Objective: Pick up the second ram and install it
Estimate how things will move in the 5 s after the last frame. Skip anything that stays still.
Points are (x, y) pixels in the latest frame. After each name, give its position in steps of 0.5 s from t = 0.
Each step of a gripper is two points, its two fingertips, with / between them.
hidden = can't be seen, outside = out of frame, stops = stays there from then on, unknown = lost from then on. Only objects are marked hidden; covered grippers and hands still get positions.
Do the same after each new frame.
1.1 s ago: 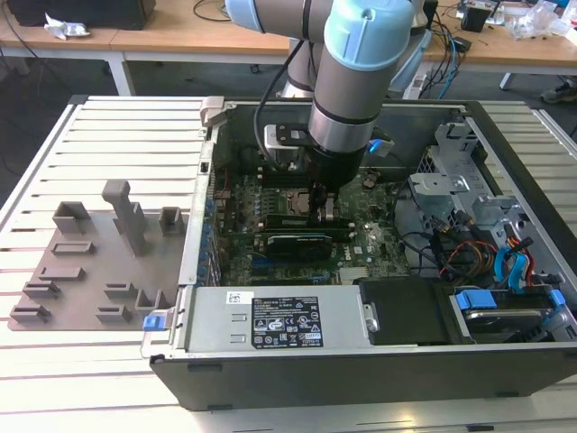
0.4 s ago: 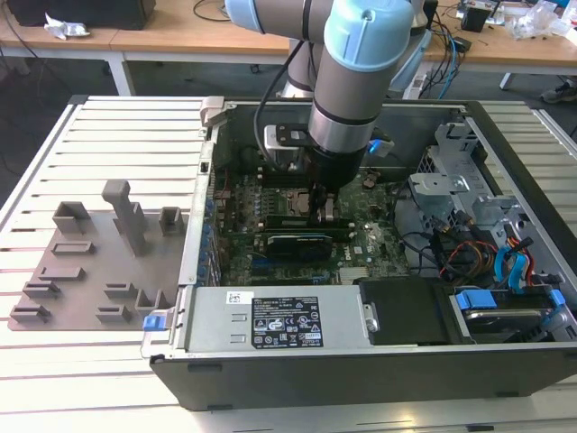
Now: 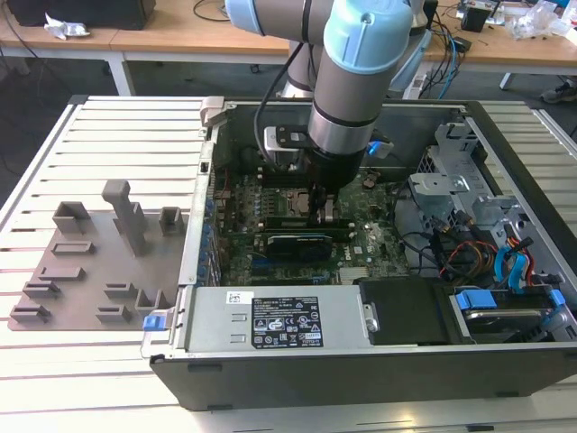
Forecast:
robot gripper: (313, 224)/(313, 217) (313, 225)/(313, 218) (314, 218)/(314, 210) (316, 205)/(316, 197) (316, 205)/(316, 198) (328, 208)/(328, 203) (339, 212)/(339, 207) (345, 216)/(345, 211) (347, 215)/(347, 210) (348, 219)/(348, 214) (340, 218)/(340, 214)

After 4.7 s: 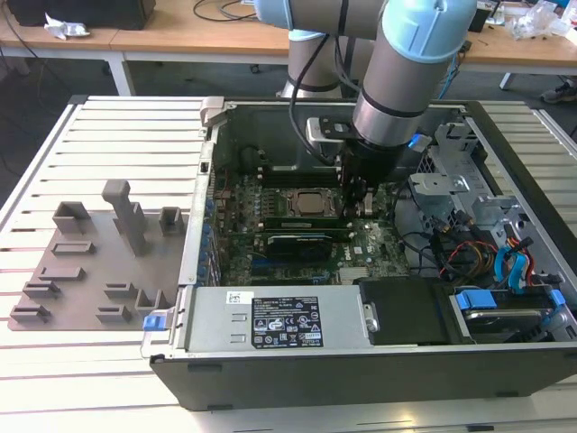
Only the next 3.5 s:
robot gripper: (348, 220)/(348, 216) (334, 217)/(334, 213) (318, 216)/(318, 211) (297, 216)/(297, 212) (285, 217)/(285, 212) (283, 217)/(283, 213) (299, 210)/(299, 206) (308, 206)/(308, 201)

